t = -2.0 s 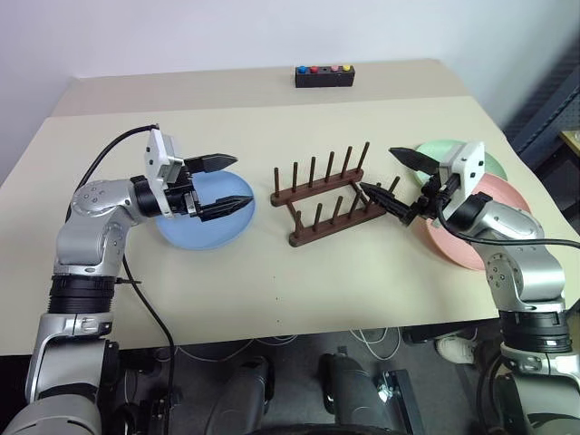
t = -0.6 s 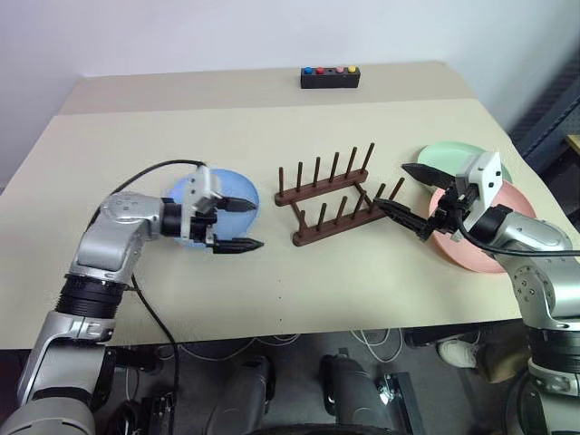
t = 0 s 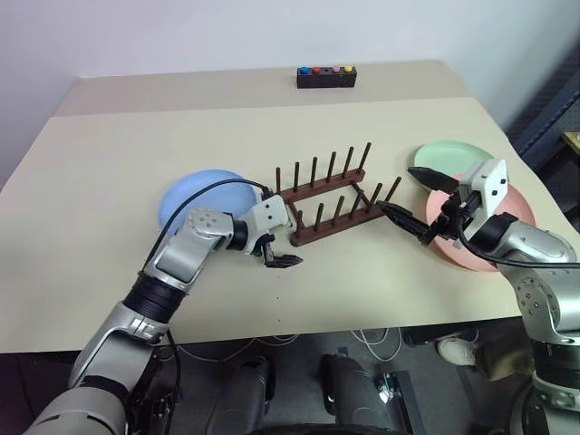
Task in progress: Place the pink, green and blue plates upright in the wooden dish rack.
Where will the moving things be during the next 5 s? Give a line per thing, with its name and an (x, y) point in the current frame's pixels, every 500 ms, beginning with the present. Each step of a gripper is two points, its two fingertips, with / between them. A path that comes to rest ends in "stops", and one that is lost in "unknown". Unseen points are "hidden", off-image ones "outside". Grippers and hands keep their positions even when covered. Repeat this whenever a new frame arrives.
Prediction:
wooden dish rack: (333, 198) (333, 196) (333, 177) (345, 191) (351, 203) (351, 208) (351, 208) (351, 208) (353, 205) (354, 195) (350, 180)
left gripper: (294, 224)/(304, 260) (298, 236)/(304, 245) (293, 217)/(300, 227) (293, 219)/(298, 235) (296, 226)/(301, 242) (299, 202)/(302, 237) (296, 216)/(296, 219) (318, 249)/(319, 253) (322, 247)/(323, 251) (315, 227)/(316, 231) (305, 209)/(306, 213)
right gripper: (407, 169)/(376, 202) (413, 169)/(381, 202) (413, 168)/(381, 200) (428, 185)/(398, 224) (423, 188)/(395, 228) (420, 186)/(393, 227) (411, 206)/(410, 209) (387, 244)/(385, 247) (383, 238)/(381, 241) (381, 223)/(379, 226) (382, 208)/(380, 210)

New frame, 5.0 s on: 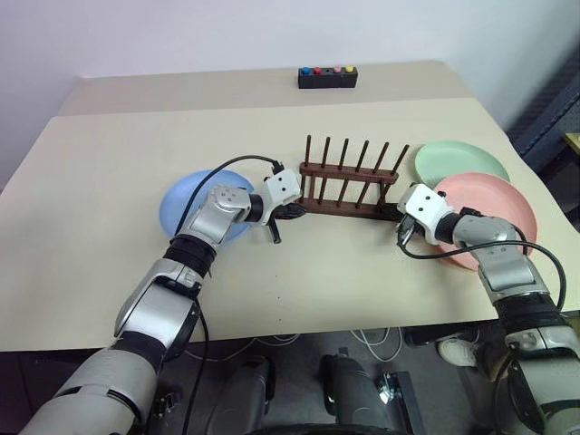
pink plate: (481, 221) (481, 221) (481, 221) (481, 221) (481, 221) (483, 221) (494, 218) (511, 151) (530, 43) (489, 73) (447, 102)
left gripper: (305, 209)/(306, 213) (303, 203)/(304, 207) (298, 197)/(301, 206) (277, 185)/(288, 215) (278, 189)/(281, 226) (280, 185)/(280, 225) (282, 181)/(281, 223) (280, 167)/(283, 210) (276, 150)/(284, 192) (274, 149)/(282, 191) (272, 148)/(280, 190)
right gripper: (382, 208)/(380, 210) (381, 192)/(379, 195) (392, 181)/(385, 191) (432, 164)/(402, 197) (456, 187)/(425, 216) (463, 230)/(441, 252) (472, 247)/(463, 257) (496, 169)/(493, 175) (528, 43)/(529, 49) (492, 71)/(494, 75) (456, 99)/(458, 102)

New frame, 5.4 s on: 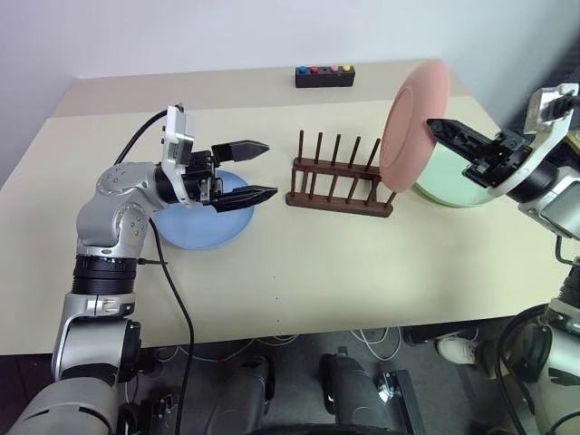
pink plate: (414, 126) (400, 155) (400, 154) stops
green plate: (458, 174) (458, 174) (458, 174) (458, 174) (458, 174) (470, 176) (453, 140) (428, 93) (403, 47) (379, 91) (369, 110)
left gripper: (270, 148)/(278, 189) (273, 150)/(281, 192) (282, 162)/(290, 204) (304, 183)/(317, 224) (334, 185)/(352, 228) (347, 183)/(367, 229) (322, 175)/(341, 218) (289, 165)/(305, 204) (256, 155)/(270, 190) (253, 152)/(268, 189) (253, 151)/(268, 188)
right gripper: (427, 121)/(430, 123) (421, 129)/(430, 128) (459, 110)/(487, 104) (484, 161)/(469, 181) (463, 183)/(434, 208) (449, 191)/(438, 200) (441, 142)/(437, 147) (433, 80)/(433, 83) (426, 17)/(430, 20) (393, 68)/(397, 70) (378, 89)/(382, 91)

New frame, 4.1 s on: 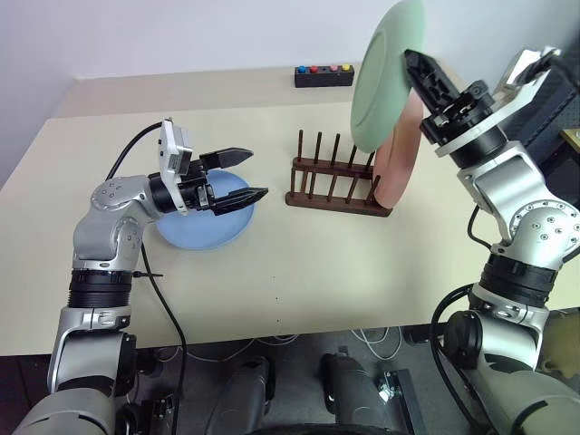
pink plate: (401, 153) (403, 153) (405, 152) (406, 152) (420, 157) stops
green plate: (388, 75) (377, 95) (367, 114) (357, 135) (353, 147) stops
blue plate: (207, 209) (207, 209) (207, 209) (207, 209) (207, 209) (207, 209) (207, 209) (206, 209) (206, 208) (212, 196) (207, 138)
left gripper: (254, 153)/(268, 190) (253, 152)/(268, 189) (252, 151)/(268, 188) (252, 150)/(267, 188) (252, 150)/(267, 188) (247, 143)/(266, 179) (181, 164)/(193, 182) (166, 198)/(154, 205) (178, 198)/(157, 205) (175, 196)/(171, 198) (168, 146)/(164, 149)
right gripper: (405, 51)/(409, 53) (390, 72)/(394, 74) (375, 93)/(379, 95) (363, 106)/(368, 108) (351, 101)/(364, 102) (372, 63)/(405, 60) (341, 178)/(360, 126) (340, 195)/(353, 142) (335, 192)/(350, 142) (335, 189)/(352, 140) (333, 186)/(352, 134)

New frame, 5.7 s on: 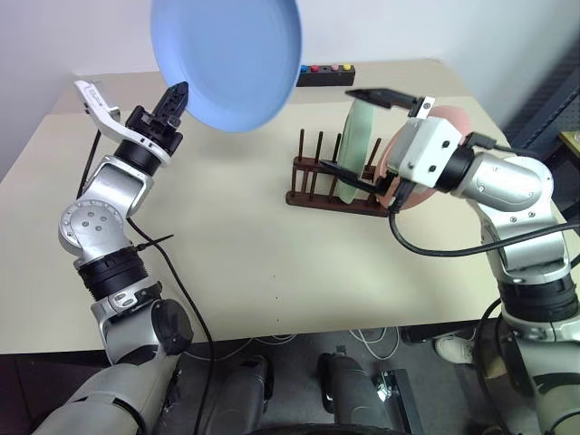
green plate: (354, 147) (354, 147) (354, 147) (354, 147) (354, 147) (352, 146) (349, 146) (346, 146) (349, 148) (364, 156) (365, 157)
blue plate: (227, 47) (291, 59) (312, 61) (325, 41) hidden hidden (339, 52) (326, 95) (322, 106) (321, 116) (318, 113)
left gripper: (187, 82)/(185, 86) (233, 86)/(232, 90) (247, 83)/(245, 87) (241, 79)/(234, 83) (228, 96)/(207, 94) (227, 138)/(200, 119) (235, 175)/(214, 142) (233, 184)/(215, 153) stops
right gripper: (319, 161)/(345, 92) (305, 157)/(303, 106) (302, 147)/(298, 132) (308, 125)/(305, 120) outside outside (360, 14)/(356, 13) (340, 45)/(337, 43) (334, 58)/(330, 55) (328, 70)/(325, 68) (332, 61)/(328, 59)

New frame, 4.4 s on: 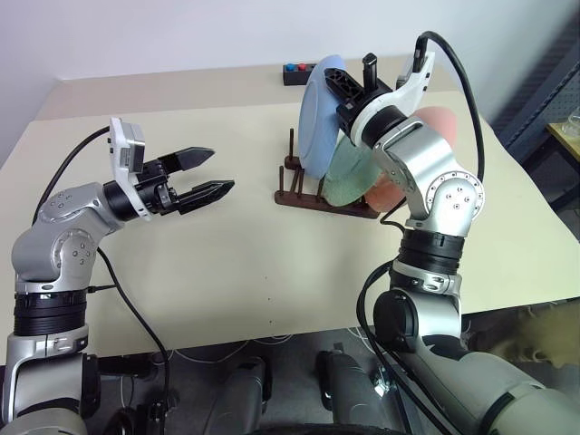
wooden dish rack: (333, 178) (333, 178) (333, 178) (338, 177) (337, 176) (337, 176) (337, 176) (337, 176) (340, 176) (344, 177) (347, 178)
pink plate: (411, 159) (411, 159) (411, 159) (414, 162) (414, 163) (414, 163) (414, 163) (414, 163) (417, 164) (422, 165) (427, 167)
green plate: (363, 156) (365, 157) (367, 159) (370, 158) (369, 157) (369, 157) (369, 157) (369, 157) (372, 157) (377, 158) (381, 159)
blue plate: (322, 117) (318, 113) (314, 110) (322, 106) (326, 100) (326, 114) (318, 137) (315, 133) (309, 136) (313, 136) (318, 137)
left gripper: (235, 182)/(215, 150) (236, 182)/(216, 151) (237, 181)/(217, 151) (237, 181)/(217, 151) (237, 179)/(217, 150) (237, 179)/(217, 150) (239, 181)/(218, 151) (240, 181)/(218, 151) (243, 186)/(224, 154) (248, 191)/(231, 158) (254, 198)/(240, 163)
right gripper: (328, 72)/(324, 69) (331, 63)/(327, 60) (334, 53)/(330, 52) (342, 49)/(338, 48) (353, 38)/(349, 36) (351, 57)/(346, 55) (342, 63)/(326, 69) (341, 40)/(324, 41) (360, 44)/(347, 50) (385, 88)/(376, 97) (396, 191)/(394, 193)

